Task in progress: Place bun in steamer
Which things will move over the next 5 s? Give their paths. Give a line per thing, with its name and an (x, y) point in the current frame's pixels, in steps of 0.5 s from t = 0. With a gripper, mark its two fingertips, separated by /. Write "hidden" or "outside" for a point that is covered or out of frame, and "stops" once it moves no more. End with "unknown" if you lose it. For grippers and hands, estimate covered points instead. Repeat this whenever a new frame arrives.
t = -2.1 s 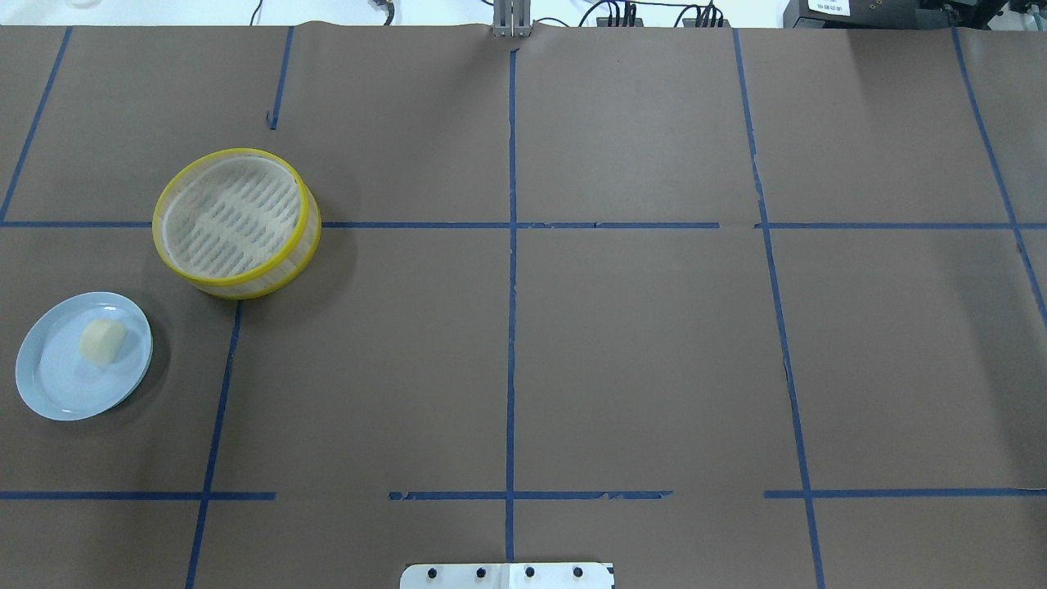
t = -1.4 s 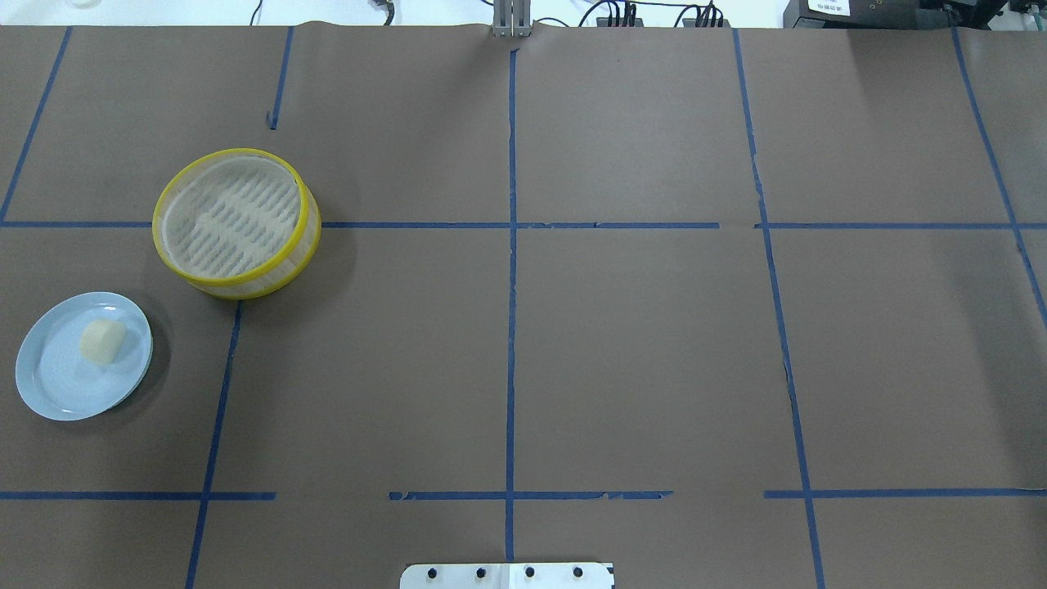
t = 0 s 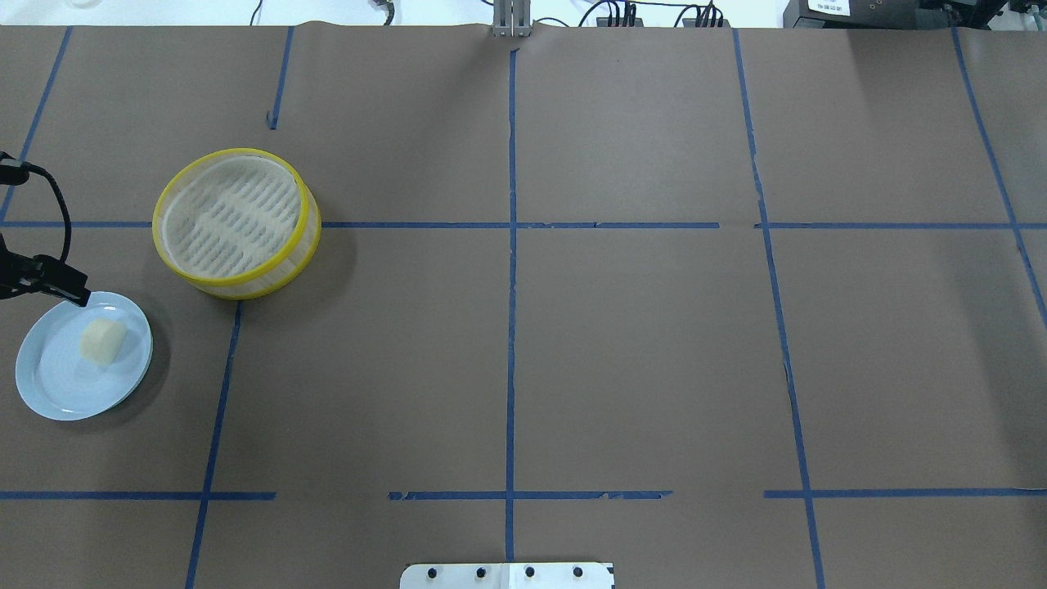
white steamed bun: (101, 340) (101, 340) (101, 340) (101, 340) (101, 340) (101, 340) (101, 340) (100, 340) (79, 319) (53, 272) (77, 164)
robot's left gripper: (13, 292)/(84, 300) (27, 313)/(93, 318) (58, 339)/(120, 343) (70, 341)/(131, 344) (73, 338)/(127, 342) (79, 337)/(126, 340) (97, 340)/(110, 341) (98, 339)/(107, 340) (84, 338)/(94, 339) (36, 257)/(48, 258) (65, 165)/(78, 167)

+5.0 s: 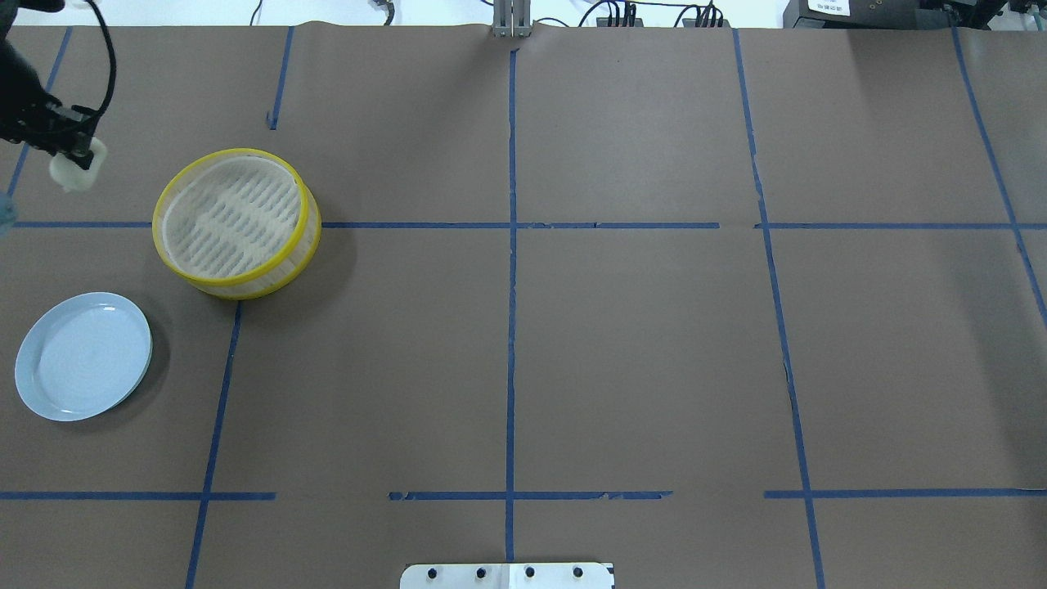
white steamed bun: (77, 164) (184, 182) (220, 200) (232, 211) (241, 216) stops
robot's left gripper: (65, 165)/(78, 167) (179, 173)/(190, 174) (221, 202)/(231, 203) (226, 210)/(236, 211) (230, 213)/(246, 216) (207, 200)/(265, 208) (162, 159)/(225, 169) outside/(59, 98) outside outside outside

